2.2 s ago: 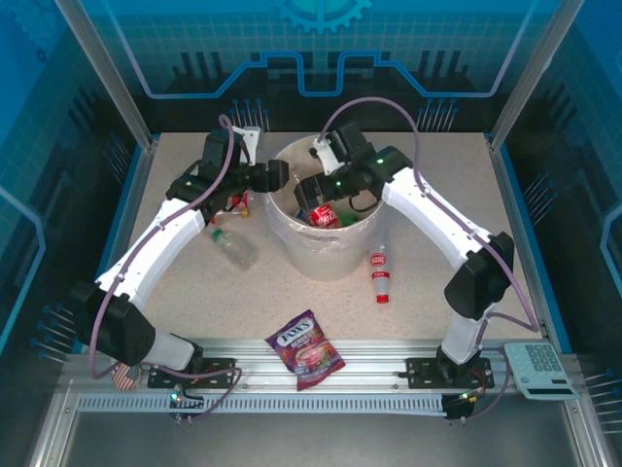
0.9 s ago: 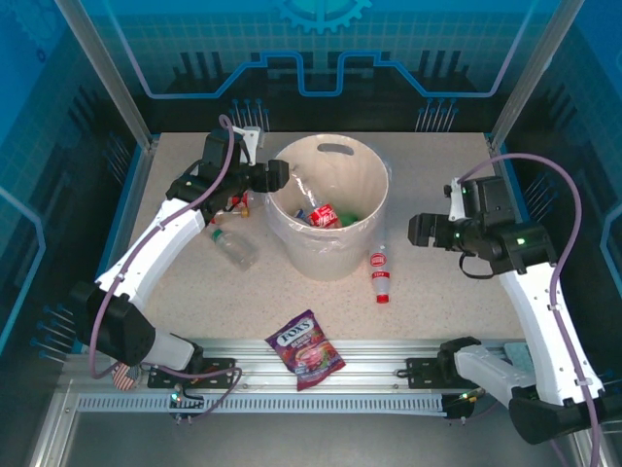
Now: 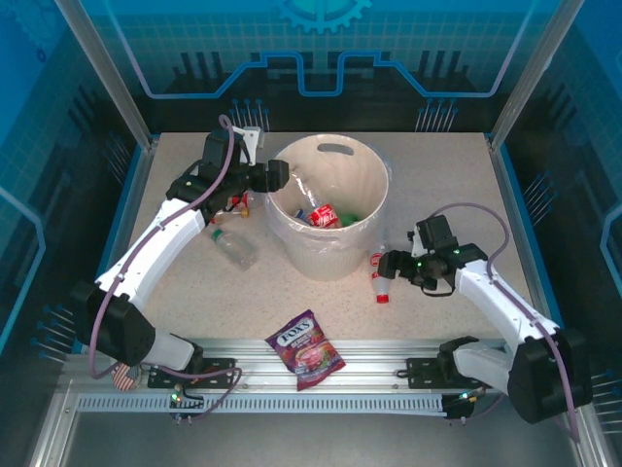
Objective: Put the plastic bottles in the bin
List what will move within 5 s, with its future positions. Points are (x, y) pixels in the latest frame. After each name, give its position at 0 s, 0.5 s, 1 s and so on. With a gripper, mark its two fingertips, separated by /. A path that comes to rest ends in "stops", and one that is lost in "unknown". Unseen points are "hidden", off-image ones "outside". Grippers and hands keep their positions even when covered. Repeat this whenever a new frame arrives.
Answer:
small water bottle with red cap: (379, 265) (379, 265) (386, 265) (403, 253) (408, 237) (370, 207) (332, 177) (319, 185) (319, 194) (322, 201) (325, 208)
robot's right gripper: (382, 270)/(410, 278) (372, 263)/(395, 270) (373, 264)/(393, 270) (381, 260)/(396, 265) (410, 231)/(426, 236) (406, 154)/(422, 156) (317, 165)/(332, 163) (308, 200)/(322, 196) (305, 206)/(325, 198) (305, 201)/(331, 190) (320, 185)/(350, 172)

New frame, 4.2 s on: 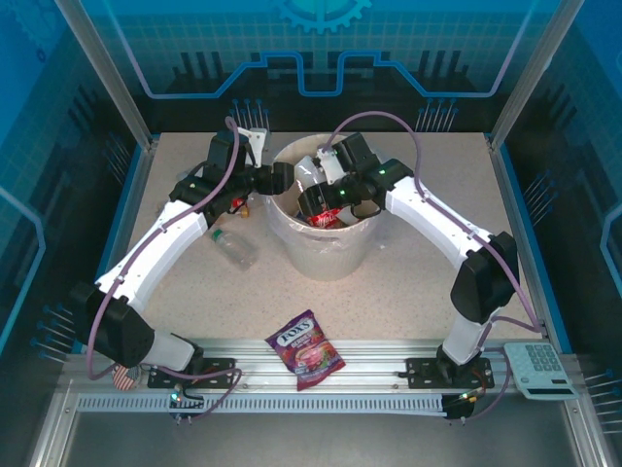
white bin with plastic liner: (328, 206) (328, 206) (328, 206) (339, 205) (366, 203) (384, 202) (387, 202) (387, 202) (387, 202) (380, 203) (367, 204)
small water bottle with red cap: (320, 197) (323, 203) (326, 210) (339, 213) (367, 212) (386, 211) (388, 211) (388, 211) (388, 211) (381, 212) (368, 213)
clear Coca-Cola bottle: (316, 205) (315, 206) (314, 206) (326, 206) (353, 204) (370, 203) (370, 203) (370, 203) (370, 203) (364, 204) (351, 204)
green plastic bottle: (343, 220) (343, 219) (343, 219) (354, 219) (378, 218) (393, 217) (395, 217) (395, 217) (395, 217) (389, 218) (379, 219)
robot's left gripper: (264, 169)/(290, 172) (264, 169)/(290, 172) (265, 169)/(291, 172) (278, 171)/(304, 174) (314, 175)/(339, 179) (331, 177)/(361, 184) (311, 173)/(344, 182) (229, 196)/(264, 185) (208, 263)/(232, 236) (220, 260)/(240, 233) (223, 264)/(237, 243)
robot's right gripper: (304, 206)/(328, 197) (309, 194)/(337, 183) (338, 176)/(370, 166) (397, 177)/(430, 180) (415, 185)/(445, 192) (424, 181)/(454, 191) (420, 178)/(448, 187) (418, 174)/(446, 182) (418, 175)/(446, 182) (413, 183)/(440, 189) (398, 189)/(424, 194)

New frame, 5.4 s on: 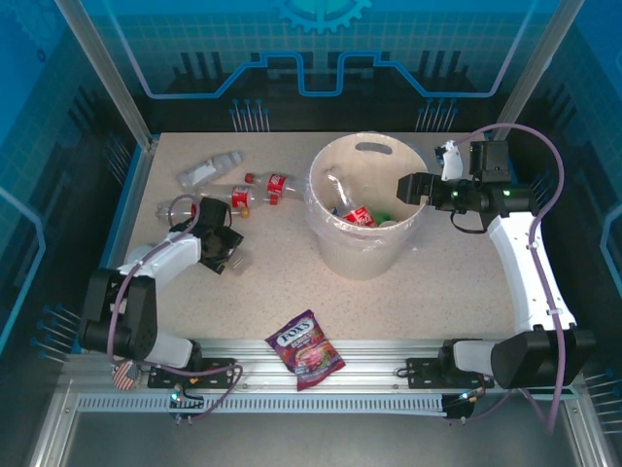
clear bottle with green label: (228, 250) (233, 177) (279, 149) (354, 150) (371, 168) (374, 186) (373, 200) (366, 193) stops
robot's left gripper: (223, 262)/(235, 244) (218, 206)/(233, 192) (275, 129)/(296, 126) (347, 154)/(367, 157) (364, 184)/(382, 188) (364, 206)/(380, 211) (360, 208)/(388, 219) (359, 200)/(389, 212) (332, 170)/(364, 180) (252, 166)/(286, 162) (183, 212)/(199, 183)
robot's right gripper: (397, 189)/(423, 194) (403, 186)/(430, 190) (427, 180)/(445, 186) (426, 184)/(431, 186) (423, 182)/(429, 184) (422, 180)/(428, 182) stops

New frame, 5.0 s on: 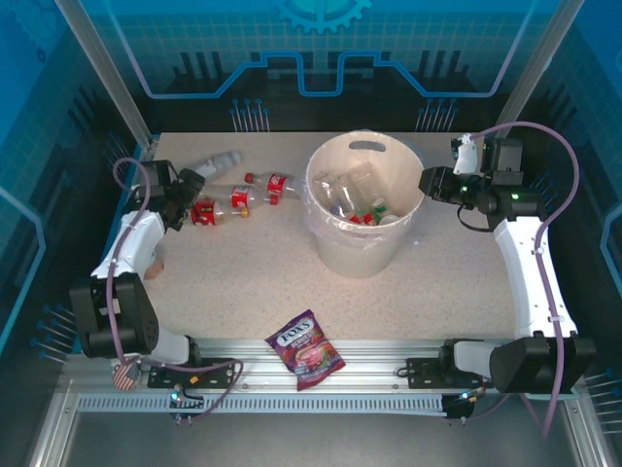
white bin with plastic liner: (363, 202) (363, 202) (363, 202) (362, 203) (357, 204) (354, 204) (352, 205) stops
small water bottle with red cap: (367, 211) (367, 211) (367, 211) (366, 211) (361, 212) (358, 213) stops
clear bottle with green label: (369, 190) (369, 190) (369, 190) (368, 190) (364, 191) (361, 192) (359, 192) (357, 193) stops
red-label bottle with yellow cap: (200, 212) (201, 213) (202, 218) (201, 216) (200, 192) (216, 149) (278, 123) (354, 162) (353, 188) stops
clear Coca-Cola bottle: (341, 204) (341, 204) (341, 204) (340, 205) (335, 205) (332, 206) stops
robot's left gripper: (182, 213)/(198, 183) (176, 222)/(180, 191) (184, 234)/(188, 207) (185, 232)/(188, 210) (182, 201)/(187, 180) (184, 141)/(193, 123) (272, 94)/(287, 88) (352, 140)/(370, 143) (348, 171)/(366, 174) (344, 171)/(372, 175) (346, 167)/(368, 170)
robot's right gripper: (419, 180)/(425, 182) (418, 180)/(425, 182) (418, 180)/(425, 182) (418, 180)/(424, 182) (412, 181)/(419, 182) (408, 181)/(415, 182) (406, 182)/(413, 183) stops

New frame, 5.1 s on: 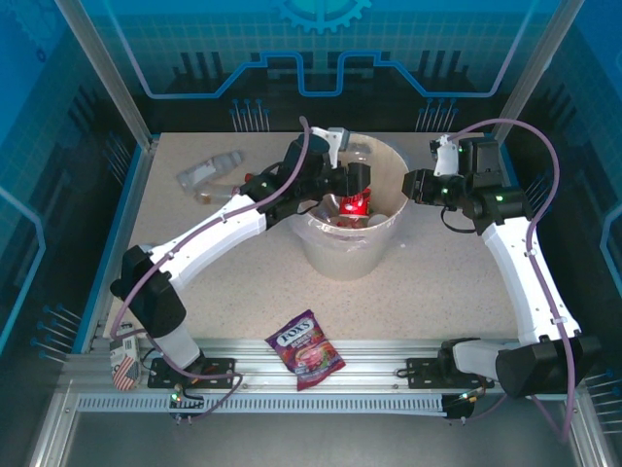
cola bottle with red cap: (236, 197) (236, 197) (236, 197) (236, 197) (236, 197) (236, 197) (236, 197) (236, 197) (236, 197) (233, 204) (232, 209)
robot's left gripper: (347, 170)/(367, 172) (363, 192)/(378, 194) (364, 192)/(384, 194) (334, 162)/(364, 166) (219, 147)/(249, 137) (204, 202)/(222, 178) (208, 210)/(218, 183) (208, 212)/(215, 189) (209, 209)/(215, 189) (204, 224)/(211, 202) (205, 230)/(215, 200)

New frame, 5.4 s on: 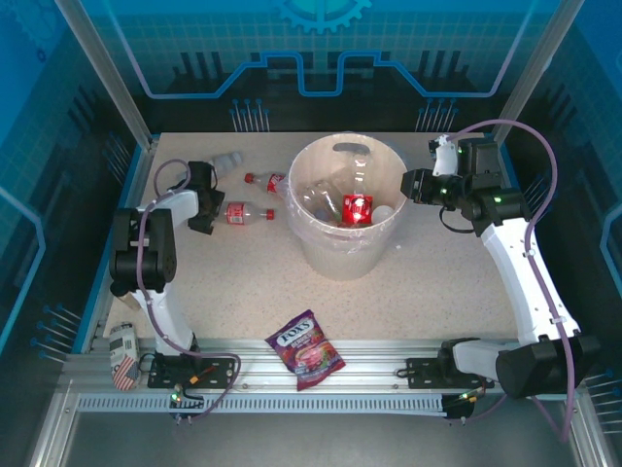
cola bottle with red cap: (231, 212) (225, 201) (219, 190) (220, 166) (241, 134) (327, 156) (351, 179) (357, 190) (349, 196) (337, 207) (332, 216)
robot's left gripper: (208, 225)/(216, 203) (207, 226)/(213, 208) (191, 194)/(195, 176) (189, 161)/(195, 146) (223, 116)/(232, 107) (317, 141)/(329, 139) (350, 174)/(362, 174) (350, 175)/(368, 176) (329, 175)/(361, 177) (304, 168)/(336, 170) (286, 165)/(319, 166)

